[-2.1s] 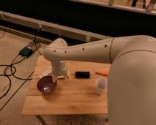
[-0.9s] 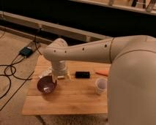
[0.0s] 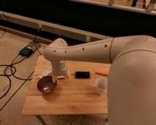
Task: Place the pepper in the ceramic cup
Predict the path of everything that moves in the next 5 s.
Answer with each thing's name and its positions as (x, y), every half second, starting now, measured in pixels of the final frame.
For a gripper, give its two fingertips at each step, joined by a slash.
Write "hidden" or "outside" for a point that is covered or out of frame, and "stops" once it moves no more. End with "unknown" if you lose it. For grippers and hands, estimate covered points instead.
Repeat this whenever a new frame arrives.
robot's right gripper: (55, 82)/(70, 81) (55, 82)/(70, 81) (55, 82)/(70, 81) (55, 82)/(70, 81) (55, 82)/(70, 81) (55, 82)/(70, 81) (55, 82)/(70, 81) (55, 82)/(70, 81) (64, 74)/(78, 74) (72, 67)/(85, 68) (80, 64)/(92, 67)

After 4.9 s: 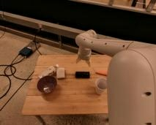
robot's right gripper: (78, 64)/(91, 67) (86, 66)/(98, 69) (93, 70)/(105, 67) (98, 72)/(108, 65) (100, 72)/(109, 64) (100, 72)/(109, 64) (97, 74)/(104, 65) (99, 76)/(104, 67) (102, 77)/(107, 69) (103, 78)/(108, 69) (105, 76)/(107, 72)

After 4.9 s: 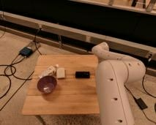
orange pepper: hidden hidden hidden hidden (102, 71) (100, 71) (100, 74) (100, 76) (100, 78) (99, 80) (101, 82)
robot's right gripper: (104, 76)/(107, 72) (106, 74)/(106, 73) (106, 72)/(106, 71) (104, 71)/(104, 70) (102, 73)/(103, 72) (100, 72)/(101, 71) (101, 77)/(102, 76) (102, 78)/(103, 77) (99, 80)/(100, 79) (95, 85)/(105, 78) (95, 87)/(108, 78)

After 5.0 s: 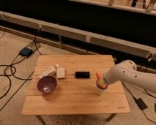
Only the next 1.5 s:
robot's right gripper: (95, 87)/(108, 78) (95, 87)/(108, 77) (99, 85)/(112, 74) (102, 84)/(115, 72)

